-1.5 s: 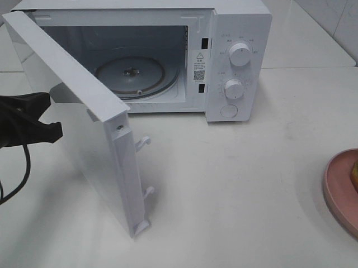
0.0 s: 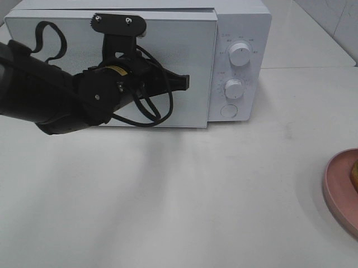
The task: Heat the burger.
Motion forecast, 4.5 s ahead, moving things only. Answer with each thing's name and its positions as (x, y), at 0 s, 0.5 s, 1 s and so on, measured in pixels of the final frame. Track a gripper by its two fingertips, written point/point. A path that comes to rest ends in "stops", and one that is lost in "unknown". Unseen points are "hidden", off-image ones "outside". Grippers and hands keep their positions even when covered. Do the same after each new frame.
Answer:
black robot gripper: (187, 83)/(186, 80) (209, 89)/(207, 85) (205, 84)/(204, 81) (199, 88)/(198, 85) (184, 130)/(176, 110) (107, 154)/(97, 119) outside outside outside outside

